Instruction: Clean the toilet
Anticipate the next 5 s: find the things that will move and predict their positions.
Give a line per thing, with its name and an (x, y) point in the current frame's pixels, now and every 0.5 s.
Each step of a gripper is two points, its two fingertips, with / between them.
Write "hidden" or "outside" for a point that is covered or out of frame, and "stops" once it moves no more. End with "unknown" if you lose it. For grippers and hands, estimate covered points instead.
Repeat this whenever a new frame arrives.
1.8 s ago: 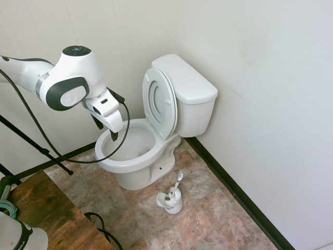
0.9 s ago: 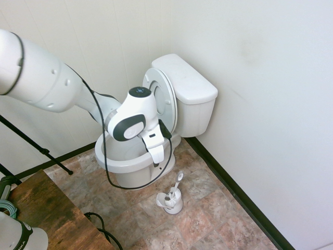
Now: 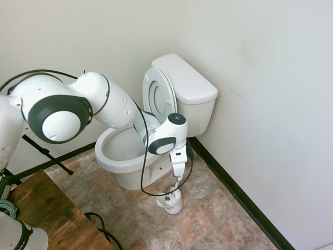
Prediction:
white toilet brush: (173, 192) (173, 192) (173, 192) (173, 192) (173, 192) (173, 192) (171, 195) (168, 190) (162, 176) (148, 156) (131, 136)
robot gripper: (177, 179)/(171, 165) (180, 182)/(175, 168) (184, 184)/(178, 172) (182, 181)/(179, 174) (181, 180)/(179, 176) (180, 180)/(178, 178) (173, 187)/(172, 184) (167, 183)/(166, 180) (156, 163)/(155, 161) (138, 137)/(136, 135) (118, 115)/(116, 114)

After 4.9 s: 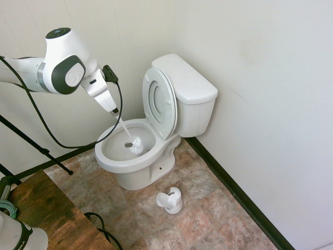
white toilet brush: (131, 137) (133, 134) (136, 132) (137, 138) (136, 136) (137, 135) (134, 136) (131, 143) (130, 147) (137, 144) (133, 136)
robot gripper: (117, 116)/(114, 114) (122, 115)/(119, 114) (126, 115)/(124, 114) (129, 121)/(127, 120) (128, 121)/(126, 120) (129, 119)/(126, 118) (121, 122)/(120, 120) (116, 132)/(114, 130) (115, 139)/(114, 137) (125, 136)/(124, 134) (120, 124)/(118, 122)

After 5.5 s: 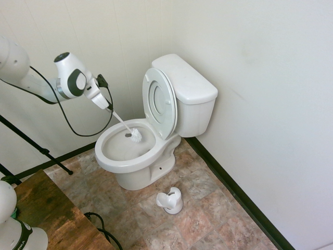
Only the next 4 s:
white toilet brush: (127, 128) (140, 132) (152, 136) (162, 148) (164, 170) (164, 183) (166, 189) (168, 192) (171, 194)
robot gripper: (113, 111)/(111, 110) (128, 114)/(126, 112) (143, 117)/(141, 115) (156, 131)/(154, 128) (162, 157)/(160, 155) (165, 171)/(162, 168) (168, 178)/(165, 175) (172, 182)/(167, 178) (176, 186)/(169, 180)

